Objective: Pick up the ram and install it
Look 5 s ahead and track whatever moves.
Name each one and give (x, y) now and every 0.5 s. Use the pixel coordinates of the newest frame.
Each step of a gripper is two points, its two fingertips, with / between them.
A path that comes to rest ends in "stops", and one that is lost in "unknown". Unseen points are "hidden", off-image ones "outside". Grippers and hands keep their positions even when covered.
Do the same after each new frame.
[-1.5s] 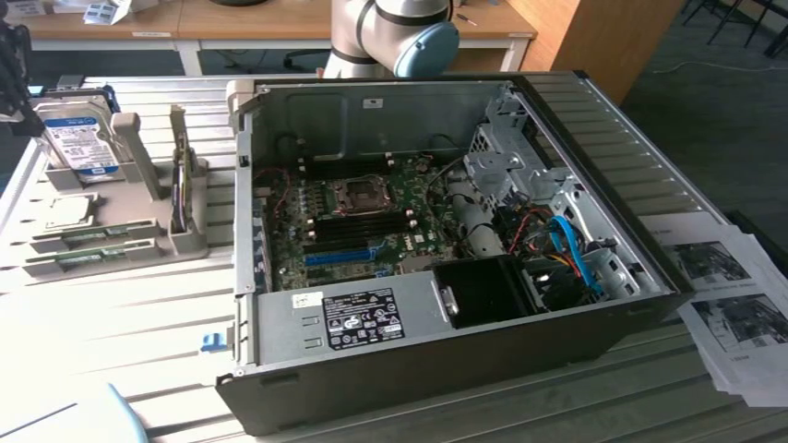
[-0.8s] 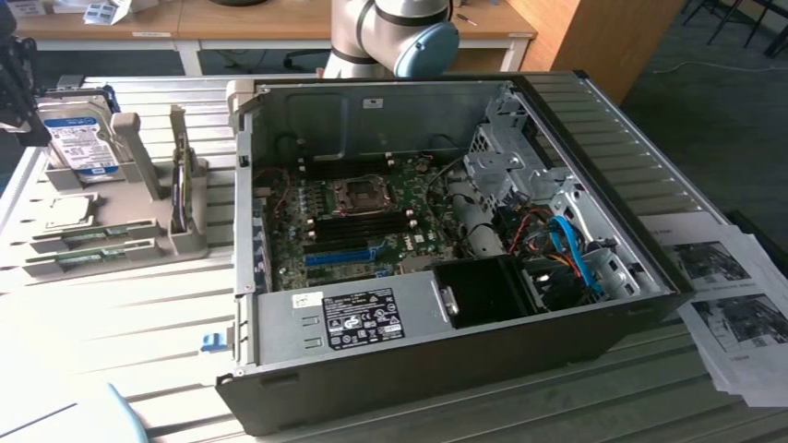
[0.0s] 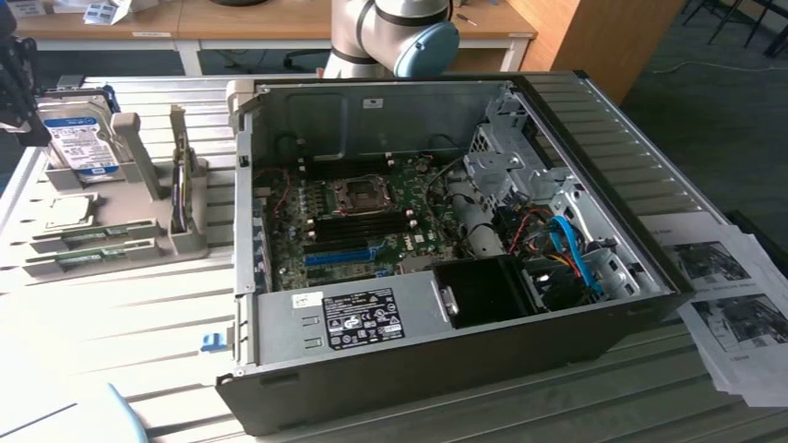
black two-finger gripper: (34, 145)/(46, 130) (33, 147)/(44, 132) (32, 149)/(43, 135) (30, 151)/(41, 137) (28, 154)/(40, 140) (26, 159)/(37, 144) (24, 164)/(35, 149) (22, 168)/(33, 153) (22, 170)/(34, 155) stops

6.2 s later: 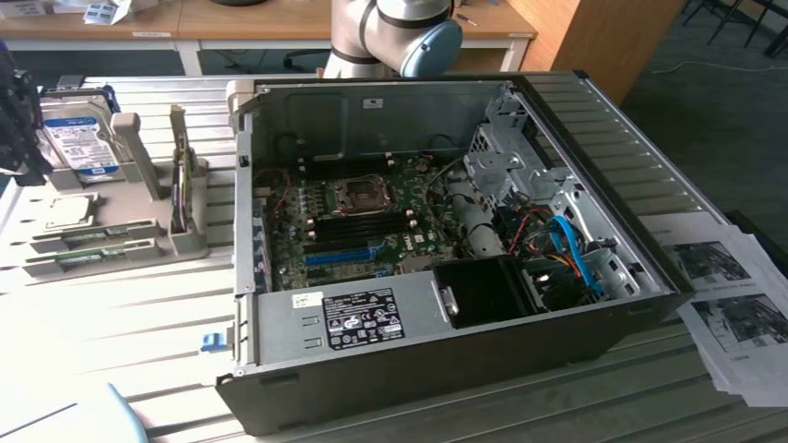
black two-finger gripper: (31, 183)/(42, 169) (34, 188)/(45, 173) (37, 192)/(47, 177) (40, 196)/(50, 181) (43, 201)/(53, 186) (46, 204)/(55, 190) (49, 208)/(58, 193) (52, 212)/(60, 197) (54, 215)/(63, 200) stops

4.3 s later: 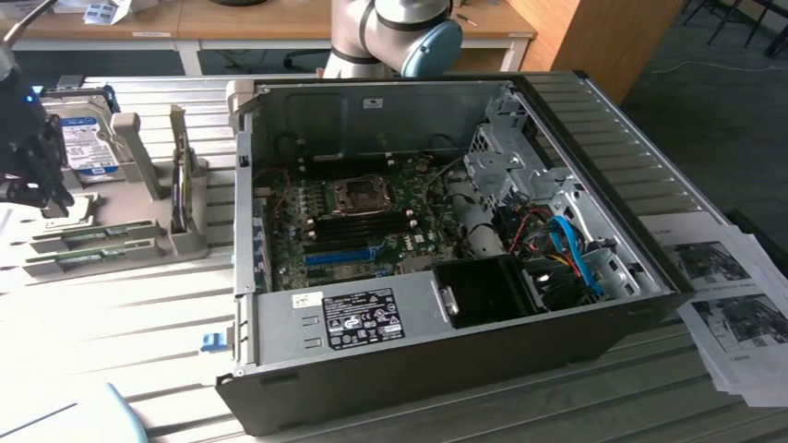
black two-finger gripper: (55, 217)/(64, 202) (56, 219)/(65, 204) (56, 220)/(65, 206) (55, 222)/(64, 207) (55, 224)/(64, 209) (57, 225)/(65, 210) (58, 227)/(66, 212) (60, 229)/(67, 214) (61, 231)/(68, 216) stops

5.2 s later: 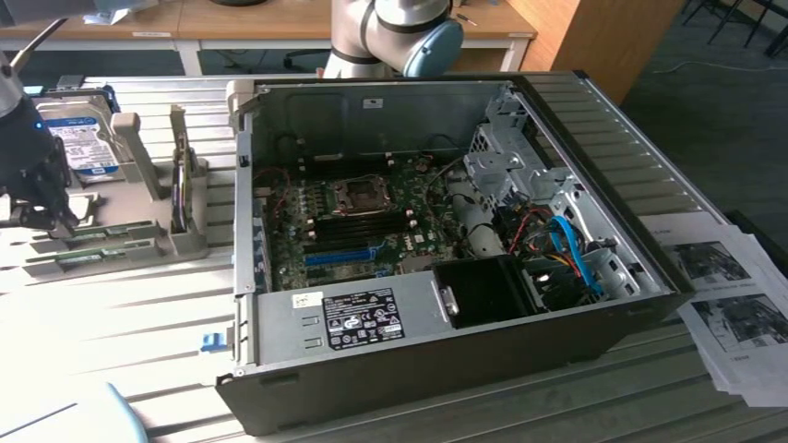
black two-finger gripper: (64, 236)/(70, 221) (65, 239)/(71, 223) (66, 242)/(72, 226) (68, 244)/(74, 228) (68, 246)/(74, 229) (68, 247)/(74, 231) (69, 249)/(75, 233) (70, 250)/(76, 234) stops

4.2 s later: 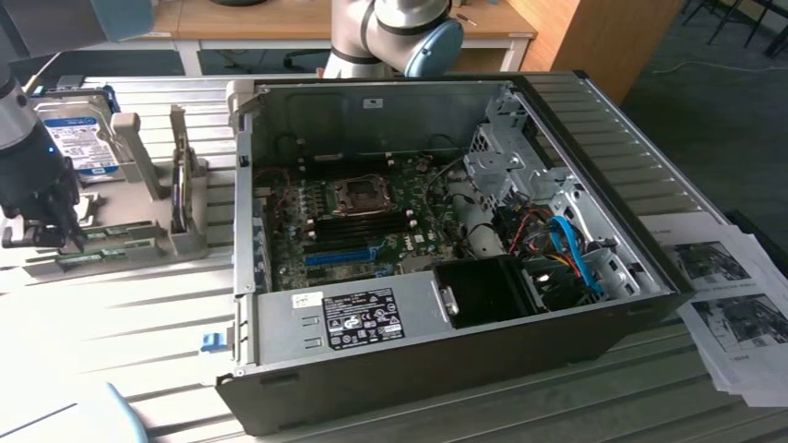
black two-finger gripper: (71, 252)/(78, 236) (74, 252)/(80, 236) (77, 252)/(82, 236) (80, 251)/(85, 235) (84, 251)/(89, 235) (92, 251)/(96, 235) (97, 251)/(101, 235) stops

